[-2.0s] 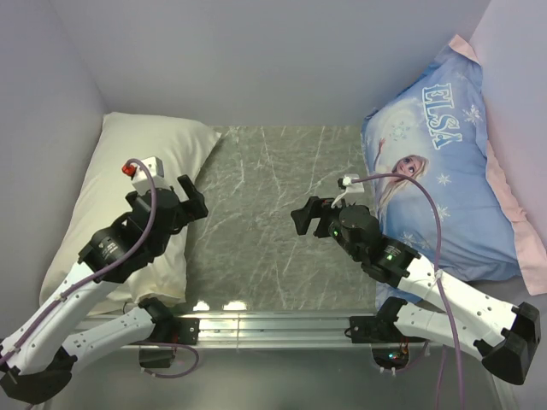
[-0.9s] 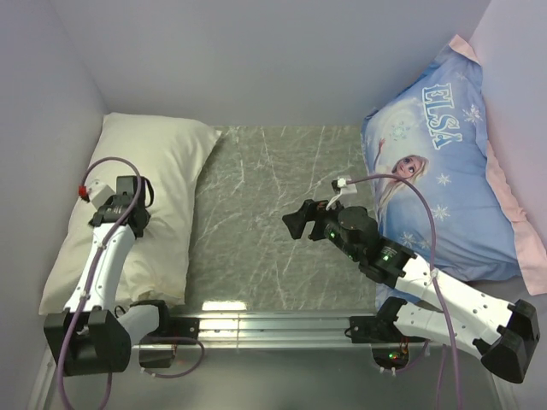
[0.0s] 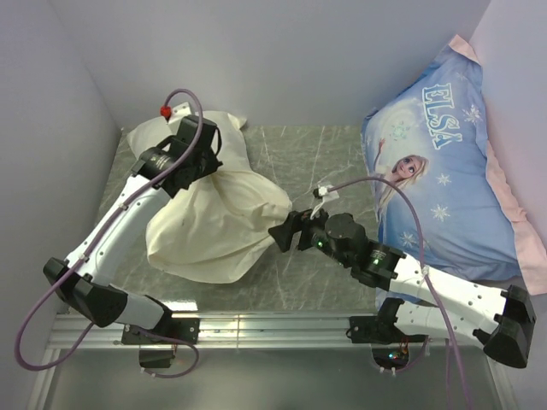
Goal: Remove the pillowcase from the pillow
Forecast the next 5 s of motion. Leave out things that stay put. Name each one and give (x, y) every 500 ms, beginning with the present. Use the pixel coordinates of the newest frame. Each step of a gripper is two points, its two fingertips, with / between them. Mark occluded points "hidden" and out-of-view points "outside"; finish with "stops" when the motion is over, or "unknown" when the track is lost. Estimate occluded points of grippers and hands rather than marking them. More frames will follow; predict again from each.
cream pillowcase: (209, 198) (220, 197) (229, 197) (231, 195) (231, 195) (230, 198) (228, 199) (226, 202) (221, 193) (223, 185) (224, 179)
white pillow: hidden hidden hidden hidden hidden hidden hidden (224, 184) (222, 176) (223, 172) (225, 169)
robot's left gripper: (210, 163)/(211, 162) (230, 167)/(230, 166) (234, 163)/(235, 163) (235, 159)/(236, 159) (237, 160)/(237, 160) (239, 174)/(239, 174) (219, 186)/(233, 182) (204, 208)/(220, 204) (221, 226)/(246, 227) (232, 191)/(261, 210) (250, 186)/(267, 213)
robot's right gripper: (269, 229)/(292, 221) (247, 255)/(266, 243) (235, 260)/(258, 248) (231, 258)/(255, 249) (236, 241)/(255, 235) (246, 216)/(246, 216) (235, 212)/(235, 212) (220, 212)/(220, 212) (208, 188)/(208, 188) (218, 161)/(218, 161) (218, 136)/(218, 136)

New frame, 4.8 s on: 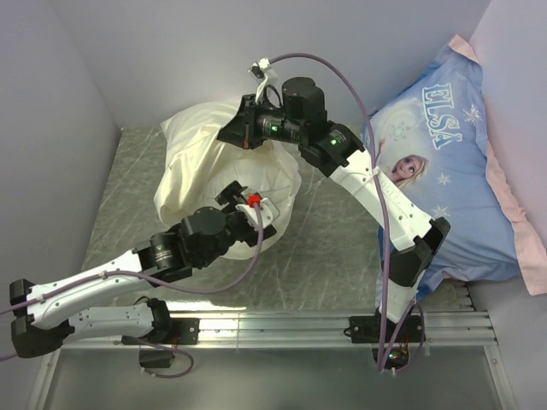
cream pillowcase: (224, 179) (225, 179) (222, 179) (207, 171) (201, 157) (197, 152) (196, 149) (205, 154) (212, 130) (210, 111) (211, 110)
white pillow: (225, 169) (225, 169) (223, 167) (208, 162) (203, 151) (201, 148) (199, 145) (208, 148) (214, 119) (210, 98) (211, 96)
robot's left gripper: (247, 188)/(269, 215) (242, 173)/(258, 200) (241, 176)/(241, 177) (227, 149)/(228, 149) (218, 128)/(219, 128) (213, 123)/(214, 124) (209, 117)/(210, 118) (207, 118)/(208, 119) (205, 82)/(206, 83) (199, 38)/(200, 38) (200, 37)/(202, 37)
robot's right gripper: (217, 135)/(217, 135) (219, 140)/(219, 140) (219, 141)/(219, 141) (225, 103)/(244, 98) (294, 87)/(311, 81) (282, 129)/(291, 126) (270, 145)/(276, 141) (280, 151)/(280, 151) (268, 142)/(281, 144) (260, 157)/(281, 151) (188, 201)/(215, 187)

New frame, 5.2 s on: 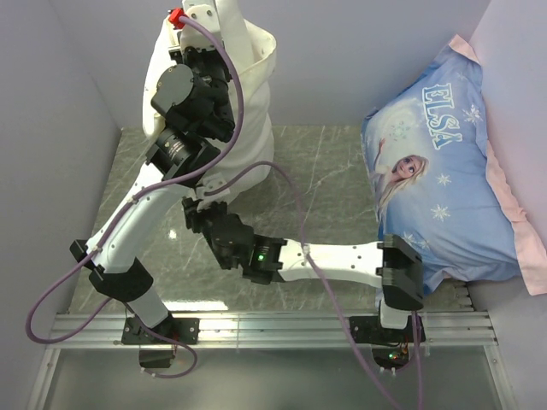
cream pillowcase: (211, 109) (211, 111) (210, 108) (209, 104) (213, 106) (219, 104) (235, 103) (231, 99) (243, 133) (252, 131) (259, 134)
white pillow: (212, 96) (211, 97) (210, 96) (210, 93) (213, 94) (219, 93) (229, 92) (216, 93) (232, 126) (247, 124) (256, 127)
robot's left gripper: (198, 36)/(200, 36) (196, 35)/(197, 35) (196, 36)/(198, 35) (198, 37)/(200, 37) (196, 37)/(198, 37) (198, 42)/(199, 42) (184, 29)/(186, 29) (173, 74)/(174, 73) (209, 110)/(210, 110) (231, 103)/(232, 103) (243, 108)/(244, 107)
robot's right gripper: (184, 195)/(198, 190) (204, 211)/(204, 211) (178, 195)/(206, 184) (193, 188)/(193, 188) (203, 198)/(203, 198) (223, 197)/(223, 197) (270, 169)/(270, 169) (301, 110)/(301, 110) (280, 183)/(293, 183) (305, 199)/(315, 198) (291, 207)/(302, 207)

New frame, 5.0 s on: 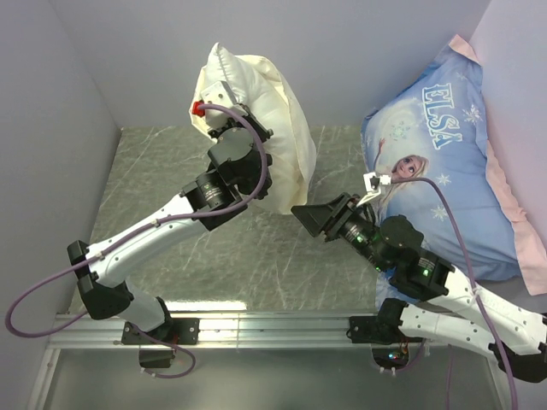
cream pillowcase: (260, 134) (263, 139) (268, 146) (270, 140) (270, 134) (270, 130) (267, 126) (263, 132) (259, 151) (268, 158) (282, 166)
white pillow: (256, 127) (261, 128) (267, 129) (268, 124) (267, 118) (264, 116) (250, 115) (243, 118) (242, 127) (255, 142) (268, 181)
robot's left gripper: (244, 107)/(245, 107) (256, 104)/(256, 103) (260, 102)/(261, 102) (258, 96)/(259, 96) (254, 91)/(255, 91) (250, 87)/(251, 87) (222, 80)/(224, 79) (214, 75)/(216, 74) (211, 76)/(212, 76) (231, 85)/(232, 85) (239, 182)/(240, 181)
robot's right gripper: (291, 207)/(300, 207) (258, 226)/(258, 226) (259, 234)/(259, 234) (268, 215)/(268, 215) (274, 202)/(274, 202) (281, 193)/(281, 193) (286, 178)/(286, 178) (293, 171)/(293, 171) (306, 179)/(319, 179) (307, 164)/(325, 159) (280, 105)/(300, 105)

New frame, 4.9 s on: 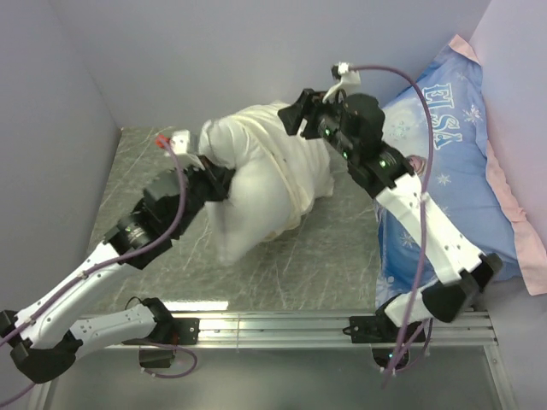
cream pillowcase: (279, 166) (291, 169) (287, 180) (288, 181) (294, 182) (304, 185) (310, 195) (313, 184) (303, 185) (294, 190) (289, 193)
white pillow: (265, 179) (284, 193) (284, 204) (285, 205) (285, 211) (279, 219) (258, 210) (258, 189) (253, 185) (251, 189) (250, 190)
robot's left gripper: (234, 170)/(234, 170) (246, 237)/(247, 237) (252, 266)/(253, 266) (252, 268)/(252, 268) (249, 273)/(250, 273) (230, 260)/(230, 260) (197, 211)/(198, 210) (184, 176)/(185, 176) (170, 171)/(170, 171) (140, 159)/(153, 150) (181, 183)/(208, 170)
robot's right gripper: (279, 111)/(300, 110) (273, 141)/(290, 139) (248, 186)/(265, 176) (249, 187)/(250, 186) (266, 151)/(266, 151) (297, 138)/(297, 138) (293, 140)/(293, 140) (295, 139)/(295, 139) (292, 143)/(292, 143) (285, 148)/(285, 148) (279, 149)/(296, 147)

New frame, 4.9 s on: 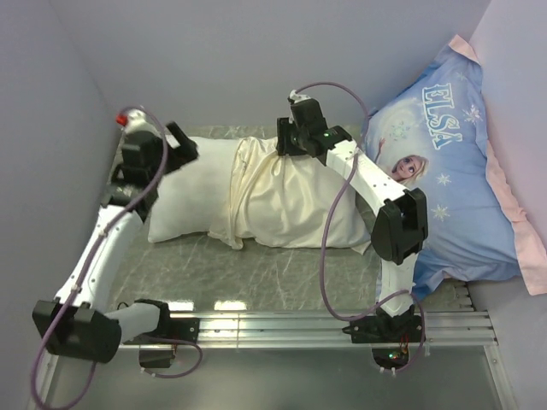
cream pillowcase: (289, 193) (288, 192) (278, 192) (260, 192) (246, 184) (239, 171) (246, 160) (261, 173) (271, 174) stops
white pillow: (250, 190) (251, 189) (240, 185) (220, 177) (203, 155) (193, 147) (190, 154) (194, 176) (210, 188) (215, 189) (215, 188)
robot's left gripper: (165, 158)/(193, 145) (184, 199)/(208, 183) (184, 171)/(184, 171) (170, 140)/(170, 140) (177, 112)/(177, 112) (175, 101)/(175, 101) (163, 104)/(164, 104) (141, 137)/(141, 137) (149, 183)/(169, 169) (184, 196)/(212, 185) (193, 181)/(193, 181)
robot's right gripper: (277, 150)/(291, 149) (291, 139)/(312, 138) (303, 168)/(322, 169) (293, 216)/(311, 215) (290, 237)/(292, 237) (303, 211)/(303, 211) (314, 179)/(314, 179) (335, 173)/(335, 173) (332, 172)/(332, 172) (325, 170)/(325, 170) (327, 163)/(327, 163)

